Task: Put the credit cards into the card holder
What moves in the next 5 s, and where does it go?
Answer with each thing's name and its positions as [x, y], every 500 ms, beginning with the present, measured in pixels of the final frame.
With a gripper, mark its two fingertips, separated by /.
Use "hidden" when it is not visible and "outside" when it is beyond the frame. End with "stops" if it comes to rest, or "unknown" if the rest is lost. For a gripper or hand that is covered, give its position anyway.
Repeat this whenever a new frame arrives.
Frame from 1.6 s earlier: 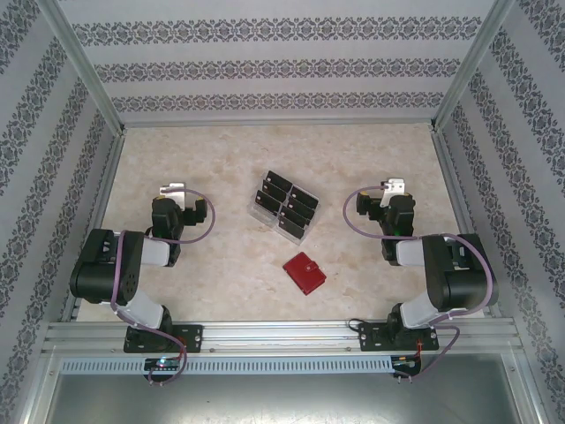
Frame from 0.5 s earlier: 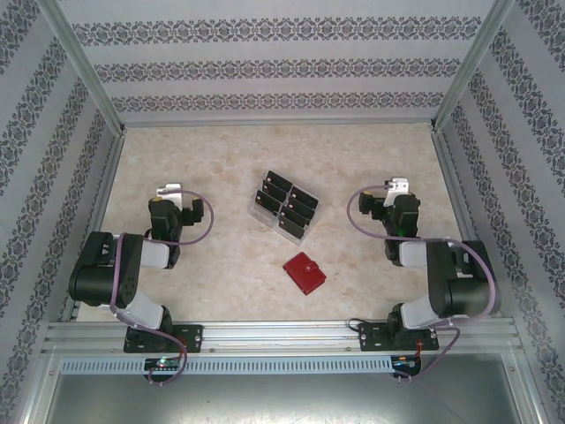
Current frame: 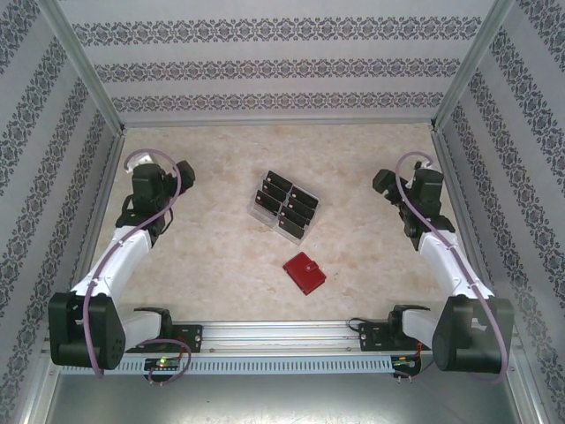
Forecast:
clear stand with black cards: [284, 208] [286, 207] [287, 206] [296, 204] [311, 202] [314, 201] stops
red card holder: [305, 273] [305, 273] [305, 273] [305, 273] [305, 273] [305, 273] [305, 273] [305, 273] [305, 273] [294, 268] [274, 259]
robot's left gripper: [157, 182]/[184, 167] [222, 218]/[242, 199] [245, 208]/[261, 189] [267, 197]/[284, 179] [295, 196]/[313, 179] [280, 188]/[301, 172] [260, 198]/[286, 185] [248, 207]/[275, 196] [232, 231]/[259, 220] [228, 239]/[256, 228] [229, 239]/[255, 227]
robot's right gripper: [382, 175]/[404, 190] [331, 207]/[354, 217] [333, 209]/[358, 220] [341, 206]/[366, 219] [339, 217]/[364, 229] [329, 224]/[356, 233] [322, 221]/[350, 227] [324, 213]/[352, 219] [321, 263]/[339, 266] [307, 273]/[319, 275] [280, 256]/[280, 256]

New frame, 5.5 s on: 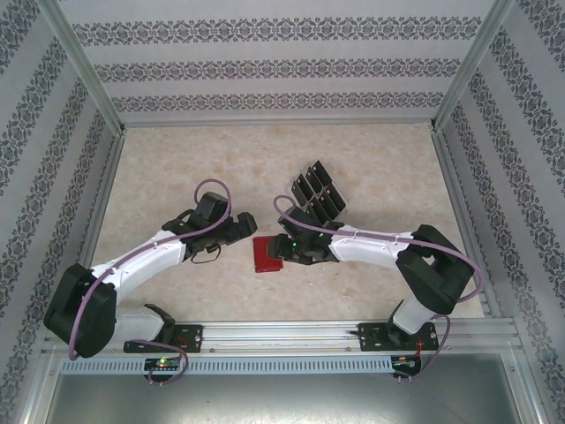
red card holder: [267, 254] [267, 254] [267, 254] [265, 254] [257, 255] [256, 255] [252, 255] [253, 250] [263, 226] [264, 209] [258, 206]
robot's left gripper: [225, 238]/[251, 227] [227, 239]/[252, 226] [238, 241]/[260, 226] [240, 243]/[262, 227] [242, 243]/[262, 227] [242, 243]/[262, 227] [242, 243]/[262, 227] [240, 242]/[261, 226] [225, 208]/[240, 192] [244, 197]/[249, 181] [254, 200]/[258, 187]
robot's right gripper: [272, 252]/[287, 254] [269, 252]/[286, 255] [269, 248]/[284, 251] [269, 247]/[280, 251] [261, 247]/[271, 251] [264, 253]/[276, 257] [256, 251]/[263, 254] [259, 251]/[259, 252] [278, 216]/[279, 217] [272, 204]/[272, 204] [268, 202]/[268, 203]

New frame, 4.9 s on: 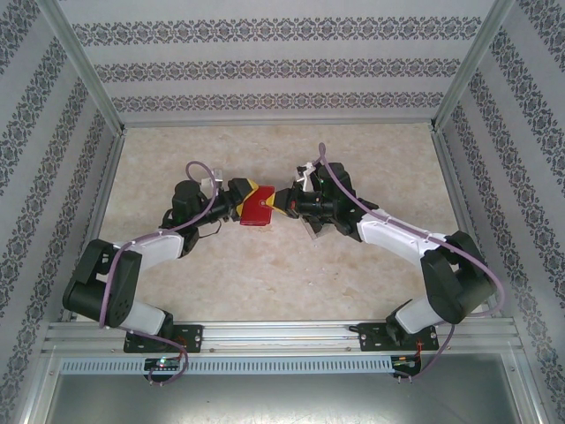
red card holder: [258, 206] [257, 206] [258, 208] [253, 212] [252, 214] [252, 213] [252, 213] [252, 213] [252, 214] [266, 244] [269, 252]
robot's left gripper: [253, 200]/[257, 186] [256, 195]/[258, 188] [256, 194]/[257, 193] [250, 196]/[251, 195] [250, 197]/[251, 196] [249, 196]/[251, 195] [249, 197]/[250, 196] [249, 196]/[250, 195] [249, 196]/[250, 195] [236, 225]/[247, 217] [227, 239]/[242, 231]
robot's right gripper: [268, 203]/[268, 203] [268, 203]/[268, 203] [273, 201]/[284, 205] [262, 207]/[278, 207] [254, 215]/[270, 214] [255, 211]/[267, 210] [264, 210]/[265, 210] [278, 214]/[279, 215] [275, 214]/[275, 214] [281, 225]/[281, 225] [284, 233]/[284, 233]

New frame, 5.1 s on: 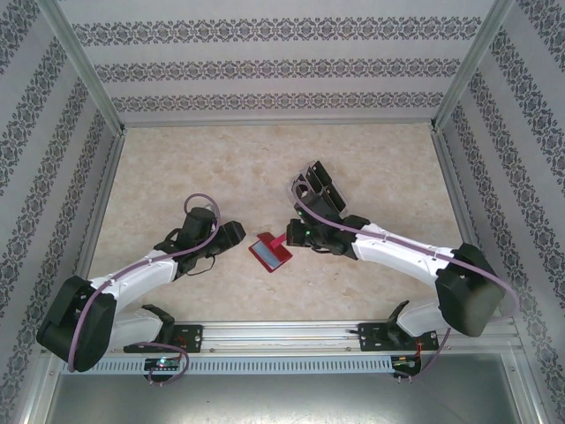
red card holder: [269, 252] [281, 248] [287, 251] [293, 253] [299, 255] [299, 255] [299, 255] [299, 255] [304, 256] stops
robot's left gripper: [227, 239]/[242, 231] [234, 241]/[250, 236] [248, 242]/[266, 241] [254, 241]/[271, 241] [266, 244]/[283, 243] [281, 241]/[296, 239] [273, 240]/[289, 238] [271, 246]/[287, 244] [281, 245]/[295, 243] [275, 248]/[290, 246] [281, 250]/[295, 249]
robot's right gripper: [290, 233]/[290, 233] [316, 244]/[316, 244] [337, 266]/[338, 266] stops

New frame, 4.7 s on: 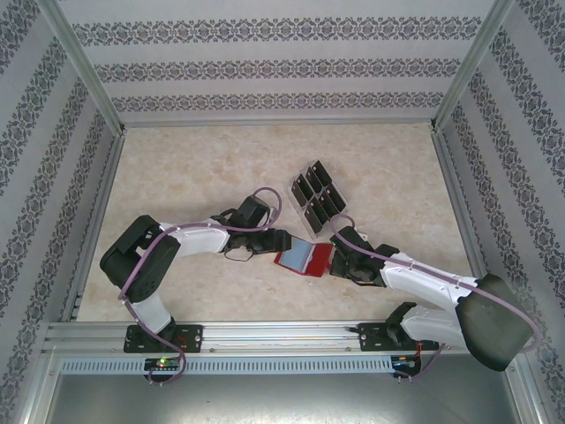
red card holder: [305, 256] [308, 256] [310, 257] [311, 257] [312, 256] [313, 256] [308, 256] [279, 259] [264, 260] [267, 260] [269, 260]
robot's left gripper: [275, 248]/[290, 246] [285, 248]/[298, 247] [291, 247]/[301, 246] [292, 252]/[302, 249] [292, 253]/[303, 251] [297, 252]/[301, 252] [294, 246]/[294, 246] [256, 245]/[256, 245] [255, 250]/[255, 250] [264, 250]/[264, 250] [266, 251]/[266, 251]
robot's right gripper: [341, 266]/[341, 266] [341, 266]/[341, 266] [341, 266]/[341, 266] [341, 266]/[341, 266] [341, 266]/[341, 266] [341, 267]/[341, 267] [331, 266]/[339, 267] [310, 255]/[319, 256] [296, 255]/[299, 256] [289, 255]/[292, 255] [288, 252]/[292, 253]

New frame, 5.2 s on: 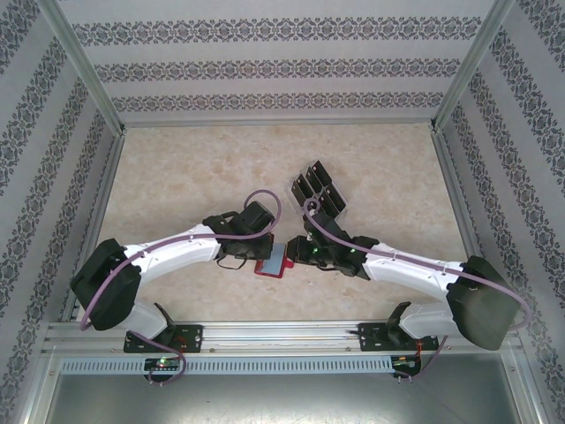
red card holder: [269, 260] [268, 260] [264, 260] [261, 259] [258, 259] [256, 258] [255, 258] [260, 256] stops
robot's left gripper: [266, 251]/[267, 251] [261, 250]/[262, 250] [248, 251]/[248, 251] [224, 255]/[239, 254] [226, 238]/[247, 236] [253, 246]/[270, 241] [239, 256]/[255, 248] [237, 252]/[254, 244] [234, 240]/[252, 232] [211, 233]/[236, 222] [208, 235]/[234, 223]
robot's right gripper: [288, 251]/[291, 251] [273, 257]/[275, 257] [276, 259]/[277, 260] [277, 260]/[278, 260] [277, 260]/[278, 260] [276, 260]/[278, 260] [276, 259]/[277, 260] [282, 253]/[283, 253] [290, 225]/[296, 226] [305, 197]/[320, 197] [310, 214]/[318, 211]

